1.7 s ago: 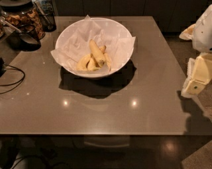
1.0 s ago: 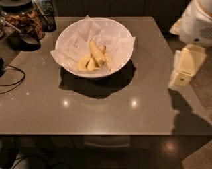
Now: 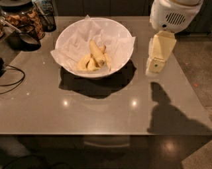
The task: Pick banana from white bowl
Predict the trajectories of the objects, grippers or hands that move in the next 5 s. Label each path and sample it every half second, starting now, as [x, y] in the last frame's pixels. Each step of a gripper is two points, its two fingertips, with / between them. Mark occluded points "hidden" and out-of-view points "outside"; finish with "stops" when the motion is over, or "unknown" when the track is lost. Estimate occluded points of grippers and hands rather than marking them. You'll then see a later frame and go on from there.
robot gripper: [151, 75]/[154, 22] [132, 78]/[143, 23] [95, 80]/[117, 24] [61, 80]/[94, 24] [53, 70]/[97, 25] [52, 61]/[102, 29] [59, 57]/[104, 34] [66, 55]/[107, 39] [72, 55]/[110, 41] [77, 55]/[111, 43] [82, 55]/[109, 46]

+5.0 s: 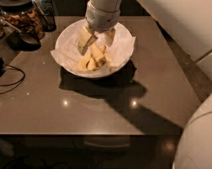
yellow banana: [97, 53] [97, 53] [97, 53] [97, 53] [98, 53] [99, 53] [99, 53] [105, 52] [112, 49] [114, 49] [111, 58]
robot gripper: [82, 55]/[109, 46] [87, 58]/[108, 51] [89, 60]/[108, 53] [92, 61]/[110, 55] [94, 62]/[110, 55] [95, 62]/[109, 56] [97, 63]/[108, 56] [103, 62]/[112, 54] [109, 60]/[118, 51] [111, 61]/[120, 51] [108, 72]/[117, 61]

